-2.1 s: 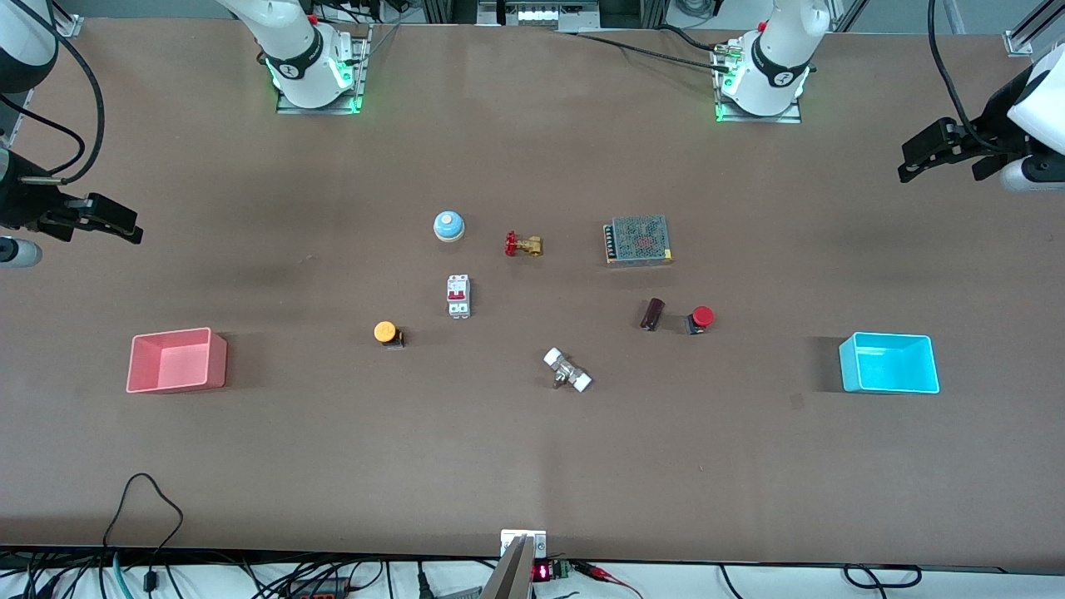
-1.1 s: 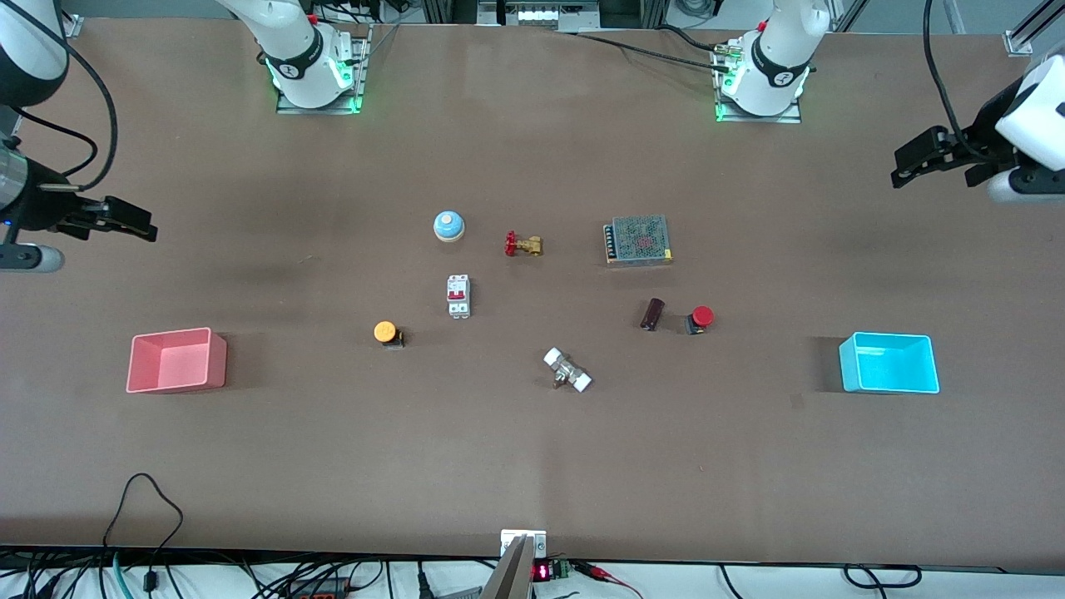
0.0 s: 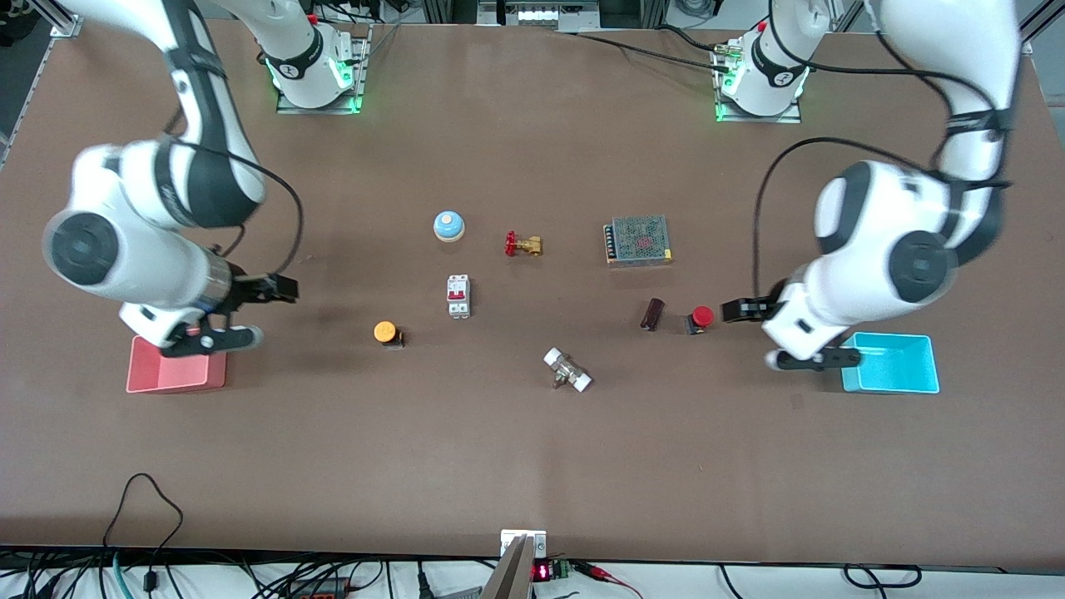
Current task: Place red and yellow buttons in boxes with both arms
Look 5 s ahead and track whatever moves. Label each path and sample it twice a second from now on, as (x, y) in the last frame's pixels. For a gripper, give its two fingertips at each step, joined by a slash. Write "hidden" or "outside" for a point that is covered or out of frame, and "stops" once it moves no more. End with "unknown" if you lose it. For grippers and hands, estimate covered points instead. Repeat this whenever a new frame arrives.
robot's left gripper: (728, 317)/(778, 315) (680, 324)/(724, 320) (681, 317)/(723, 313) (671, 316)/(712, 311) (668, 324)/(710, 318) (673, 328)/(713, 323) (682, 328)/(700, 325) (692, 334)/(709, 332) (797, 355)/(816, 353) (867, 358)/(887, 358) (881, 358)/(901, 359)
robot's right gripper: (236, 305)/(289, 298) (296, 327)/(343, 320) (331, 333)/(377, 323) (354, 331)/(398, 325) (356, 337)/(400, 331) (357, 338)/(401, 333) (370, 337)/(401, 333) (376, 337)/(396, 334) (372, 339)/(392, 336) (302, 364)/(324, 364) (187, 353)/(211, 355)

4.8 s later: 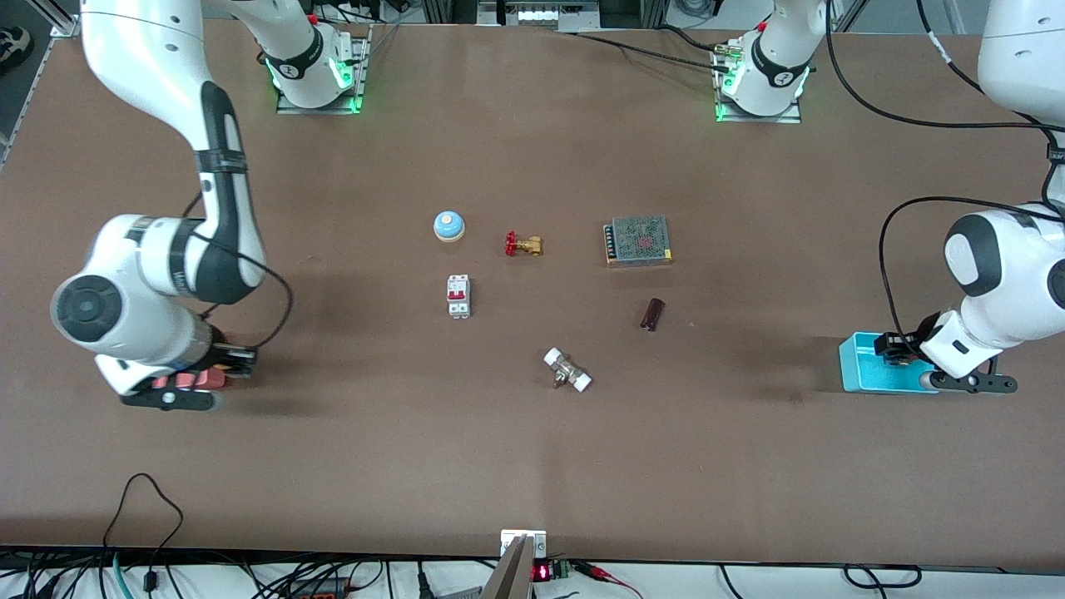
robot's left gripper: (883, 357)/(903, 358) (878, 363)/(897, 364) (870, 363)/(888, 365) (866, 362)/(886, 364) (867, 366)/(912, 370) (890, 367)/(938, 372) (889, 344)/(939, 348) (845, 302)/(900, 306) (872, 299)/(929, 302) (871, 287)/(930, 290) (894, 247)/(959, 250)
robot's right gripper: (225, 361)/(249, 363) (142, 345)/(166, 347) (140, 344)/(164, 344) (160, 353)/(182, 354) (165, 357)/(186, 356) (170, 361)/(191, 360) (154, 365)/(198, 361) (137, 357)/(184, 352) (122, 347)/(174, 340) (166, 303)/(219, 302) (74, 262)/(137, 262)

